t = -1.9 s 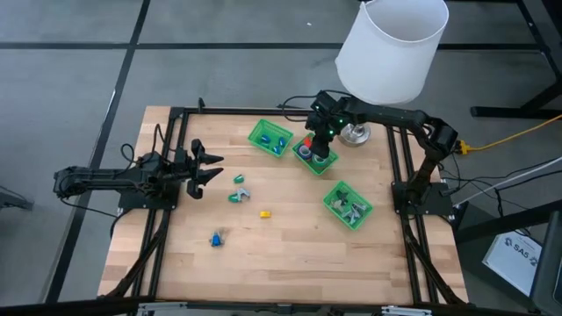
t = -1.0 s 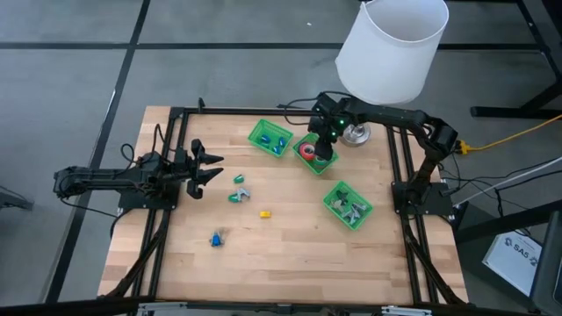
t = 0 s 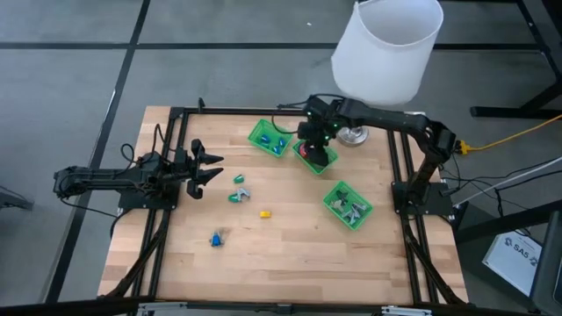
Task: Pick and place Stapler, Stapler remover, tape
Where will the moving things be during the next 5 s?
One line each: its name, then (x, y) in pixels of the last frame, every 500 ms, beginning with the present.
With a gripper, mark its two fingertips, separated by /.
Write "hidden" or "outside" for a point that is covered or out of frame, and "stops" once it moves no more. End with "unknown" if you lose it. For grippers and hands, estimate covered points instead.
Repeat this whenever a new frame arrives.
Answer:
small yellow plastic piece: (265, 214) (265, 214) (265, 214) (265, 214) (265, 214) hidden hidden hidden hidden (262, 158) (267, 144)
robot's right gripper: (305, 158)/(305, 149) (287, 161)/(285, 149) (267, 180)/(266, 168) (263, 197)/(262, 186) (256, 208)/(256, 196) (256, 209)/(256, 198) (262, 215)/(261, 203) (263, 217)/(263, 207) (263, 209)/(263, 205) (258, 172)/(259, 168) (266, 143)/(267, 139)

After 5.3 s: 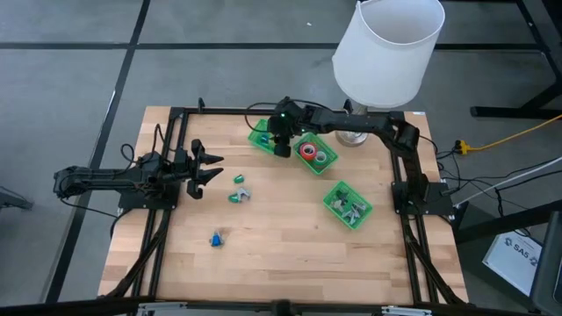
robot's right gripper: (270, 139)/(271, 132) (272, 138)/(273, 127) (269, 136)/(270, 124) (262, 147)/(263, 135) (254, 174)/(254, 161) (251, 197)/(252, 183) (250, 200)/(251, 187) (246, 199)/(248, 186) (246, 196)/(251, 185) stops

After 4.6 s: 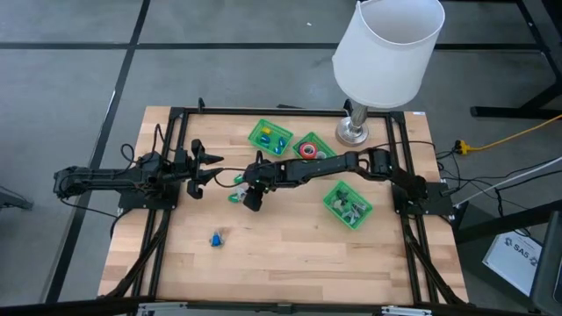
pale gray mini stapler: (243, 193) hidden hidden hidden (302, 193) (317, 199) (337, 205) (344, 208) stops
robot's right gripper: (246, 191)/(250, 184) (247, 193)/(248, 189) (252, 197)/(252, 196) (256, 191)/(256, 191) (288, 186)/(288, 186) (333, 195)/(333, 195) (347, 205)/(347, 204) (345, 204)/(343, 195) (348, 189)/(347, 179) (349, 189)/(347, 178) (354, 187)/(353, 176)

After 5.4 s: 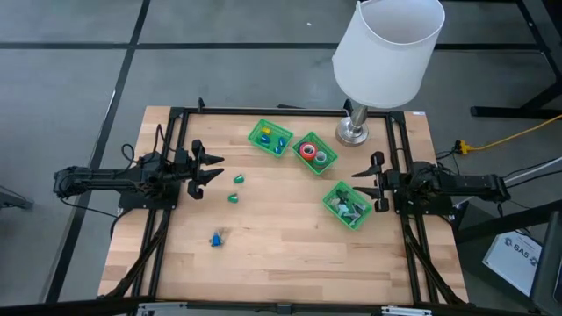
robot's left gripper: (224, 159)/(224, 169) (224, 159)/(224, 169) (224, 159)/(224, 169) (225, 163)/(222, 168) (225, 160)/(223, 164) (229, 165)/(230, 171) (233, 184)/(231, 191) (229, 227)/(221, 236) (231, 241)/(220, 248) (224, 244)/(213, 249) (219, 240)/(209, 244)

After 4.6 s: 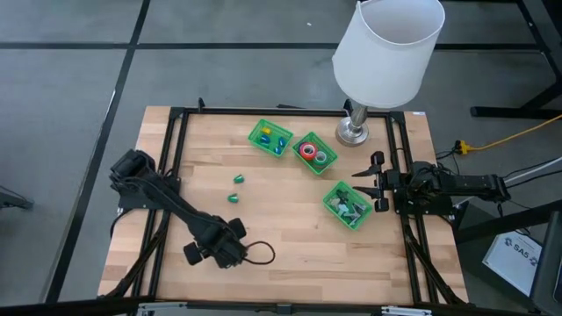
small blue plastic piece: hidden hidden hidden hidden (278, 187) hidden hidden hidden hidden hidden (267, 138)
robot's left gripper: (223, 244)/(214, 248) (218, 237)/(209, 241) (217, 238)/(213, 240) (220, 234)/(218, 237) (266, 206)/(265, 211) (280, 148)/(281, 152) (273, 121)/(275, 124) (272, 131)/(274, 133) (265, 136)/(268, 140) (259, 128)/(262, 134) (239, 142)/(241, 148)

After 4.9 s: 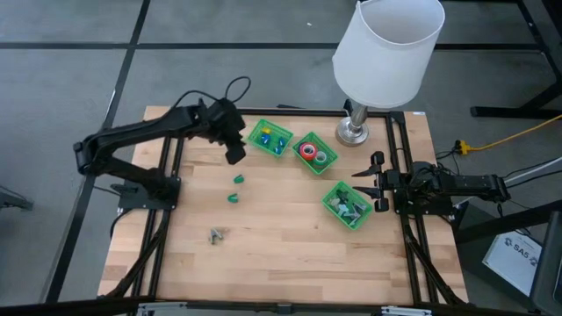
robot's left gripper: (243, 137)/(246, 143) (233, 150)/(236, 157) (230, 154)/(236, 163) (233, 163)/(239, 173) (235, 173)/(239, 184) (238, 176)/(241, 186) (240, 182)/(241, 185) (245, 181)/(246, 184) (271, 166)/(273, 169) (277, 134)/(279, 136) (269, 121)/(274, 124)

